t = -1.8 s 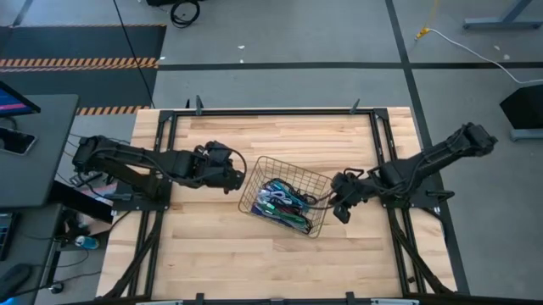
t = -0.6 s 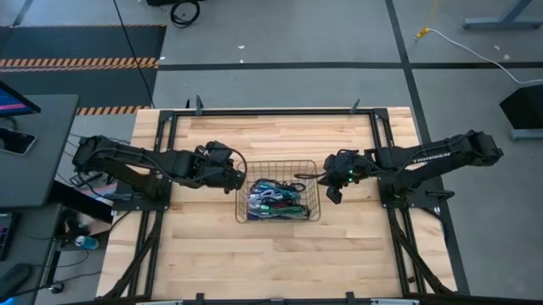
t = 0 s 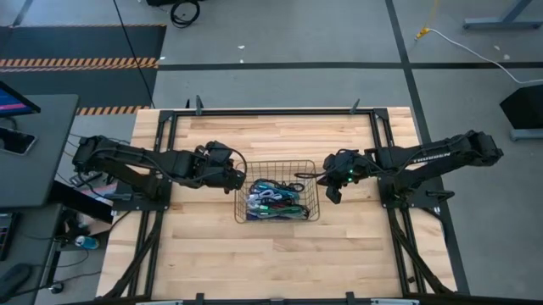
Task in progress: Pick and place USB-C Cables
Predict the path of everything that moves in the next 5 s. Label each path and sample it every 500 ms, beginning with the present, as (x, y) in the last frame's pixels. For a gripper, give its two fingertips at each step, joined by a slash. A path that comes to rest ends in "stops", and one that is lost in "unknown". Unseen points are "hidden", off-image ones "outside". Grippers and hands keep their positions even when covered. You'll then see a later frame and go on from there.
robot's left gripper: (233, 160)/(233, 160) (234, 158)/(234, 158) (240, 157)/(241, 157) (239, 152)/(240, 154) (242, 146)/(243, 147) (253, 161)/(253, 163) (236, 169)/(236, 171) (230, 163)/(231, 164) stops
robot's right gripper: (318, 183)/(318, 183) (321, 177)/(321, 177) (331, 158)/(331, 158) (355, 140)/(355, 139) (386, 131)/(385, 130) (386, 151)/(386, 150) (391, 158)/(391, 157) (378, 163)/(378, 162) (360, 167)/(360, 167) (349, 173)/(349, 173) (342, 176)/(342, 176)

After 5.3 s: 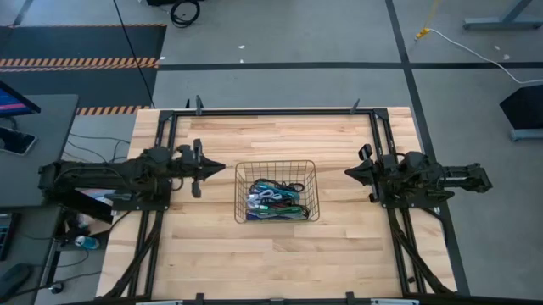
robot's left gripper: (227, 165)/(227, 167) (212, 167)/(212, 168) (213, 170)/(213, 172) (215, 175)/(215, 176) stops
robot's right gripper: (345, 172)/(345, 172) (344, 168)/(344, 168) (344, 165)/(344, 165) (342, 167)/(342, 167) (338, 166)/(338, 166) (338, 170)/(338, 169) (345, 192)/(344, 191) (344, 189)/(343, 188) (343, 186)/(343, 185) (343, 185)/(342, 184) (341, 179)/(340, 178)

